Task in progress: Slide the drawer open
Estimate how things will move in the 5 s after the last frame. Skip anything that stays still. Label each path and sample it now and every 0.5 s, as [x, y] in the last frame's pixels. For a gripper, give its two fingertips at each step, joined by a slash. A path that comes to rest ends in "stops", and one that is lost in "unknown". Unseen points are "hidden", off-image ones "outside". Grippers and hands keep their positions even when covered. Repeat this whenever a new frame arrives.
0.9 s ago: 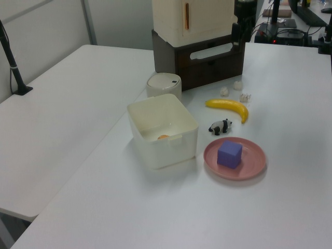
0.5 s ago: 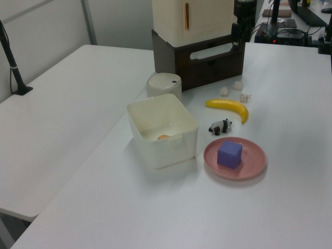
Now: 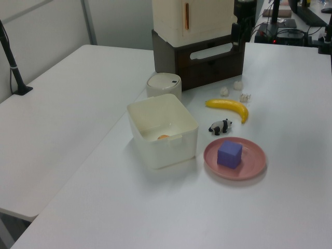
dark wooden drawer with white handle: [210, 50] [210, 50] [210, 50] [210, 50] [210, 50] [210, 50] [210, 50] [213, 53] [218, 58] stops
gripper: [247, 41]/[237, 50] [248, 40]/[238, 49] [248, 41]/[238, 50] [235, 48]/[228, 58] [218, 48]/[222, 61] [213, 47]/[217, 61] [210, 55]/[215, 69] [215, 61]/[221, 74] [221, 67]/[230, 79] [228, 60]/[237, 72] [245, 39]/[238, 49]

